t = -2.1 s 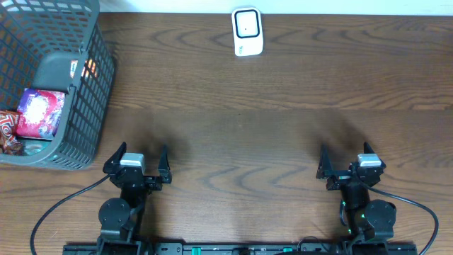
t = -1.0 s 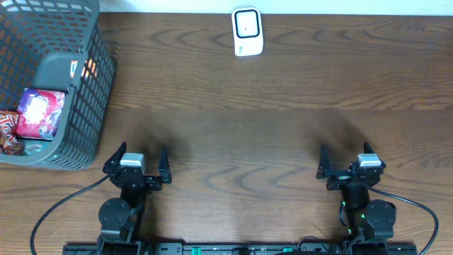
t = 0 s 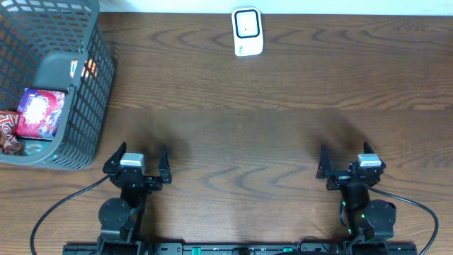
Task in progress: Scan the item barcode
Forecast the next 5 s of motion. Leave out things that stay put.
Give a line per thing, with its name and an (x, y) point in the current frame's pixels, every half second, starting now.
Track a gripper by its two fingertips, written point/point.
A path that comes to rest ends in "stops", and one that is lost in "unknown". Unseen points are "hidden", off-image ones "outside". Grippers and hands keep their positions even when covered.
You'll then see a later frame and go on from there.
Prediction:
left gripper: (125, 142)/(165, 145) (125, 142)/(165, 145) (125, 142)/(165, 145) (130, 140)/(170, 146) (131, 133)/(175, 146) (135, 118)/(180, 135) (144, 97)/(187, 118) (144, 76)/(190, 99) (113, 61)/(179, 76) (91, 54)/(165, 63) (61, 40)/(136, 41)

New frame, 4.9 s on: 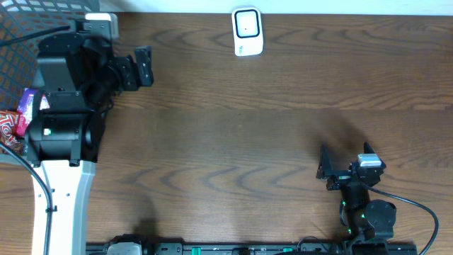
pink and purple packet: (40, 114) (40, 114) (40, 114) (40, 114) (40, 114) (40, 114) (40, 114) (40, 114) (40, 114) (31, 88) (21, 56)
left gripper: (71, 44)/(147, 47) (21, 25)/(92, 16) (6, 23)/(53, 12) (0, 25)/(17, 14) (0, 47)/(14, 38) (0, 55)/(22, 46) (2, 73)/(39, 65) (17, 92)/(52, 85) (25, 100)/(57, 94) (19, 83)/(49, 78) (8, 61)/(37, 56)

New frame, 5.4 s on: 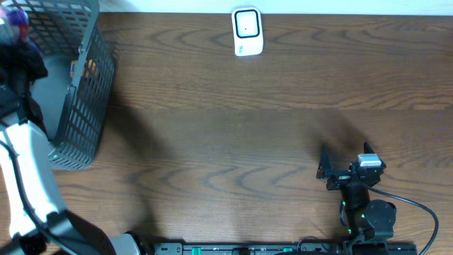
pink and purple packet: (13, 30) (44, 18) (148, 19) (214, 39) (242, 67) (247, 86) (244, 101) stops
left gripper: (0, 44)/(28, 39) (25, 20)/(44, 13) (131, 13)/(148, 14) (206, 32)/(219, 41) (235, 65)/(252, 75) (238, 84)/(263, 96) (232, 89)/(268, 105) (207, 65)/(253, 75) (88, 25)/(153, 27) (50, 16)/(110, 16) (59, 17)/(119, 23)

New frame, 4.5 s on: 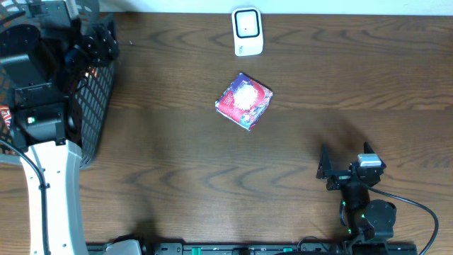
red-brown candy bar: (14, 130) (14, 130) (14, 130) (14, 130) hidden hidden hidden hidden hidden hidden (30, 126)
left gripper: (50, 16)/(110, 16) (59, 17)/(119, 23) (70, 18)/(132, 25) (62, 9)/(125, 10) (27, 19)/(69, 10) (0, 50)/(20, 36) (1, 80)/(21, 70) (2, 103)/(29, 95) (4, 117)/(34, 110) (13, 124)/(41, 117) (3, 99)/(27, 93)

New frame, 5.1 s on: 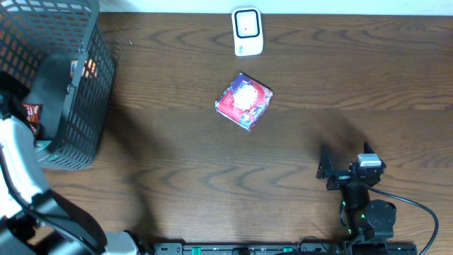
red-brown candy bar: (30, 126) (30, 126) hidden hidden (33, 128) (11, 84) (39, 38) (136, 35) (191, 59) (202, 77) (213, 95)
teal packet: (33, 147) (33, 147) (33, 147) (33, 147) (48, 151) stops
left gripper: (0, 92)/(23, 86) (3, 104)/(35, 95) (18, 120)/(48, 110) (20, 127)/(44, 122) (27, 130)/(40, 126) (5, 89)/(19, 86) (34, 46)/(49, 43) (128, 34)/(141, 37) (185, 54)/(198, 57) (198, 69)/(211, 73) (211, 83)/(224, 89)

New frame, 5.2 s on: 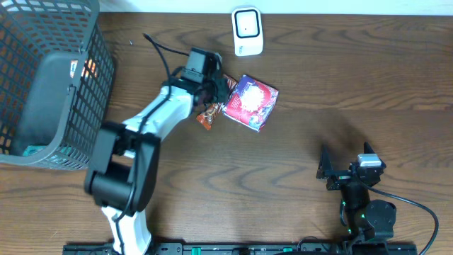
teal packet: (48, 151) (48, 151) (48, 151) (48, 151) (48, 151) (48, 151) (48, 151) (48, 151) (45, 149) (23, 110) (3, 72)
left gripper: (217, 89)/(229, 96) (128, 55)/(161, 56) (39, 20)/(92, 17) (17, 48)/(50, 43) (2, 76)/(18, 69) (13, 100)/(33, 93) (24, 125)/(47, 118) (31, 138)/(51, 133) (33, 138)/(47, 134) (16, 109)/(24, 106) (0, 81)/(4, 79)

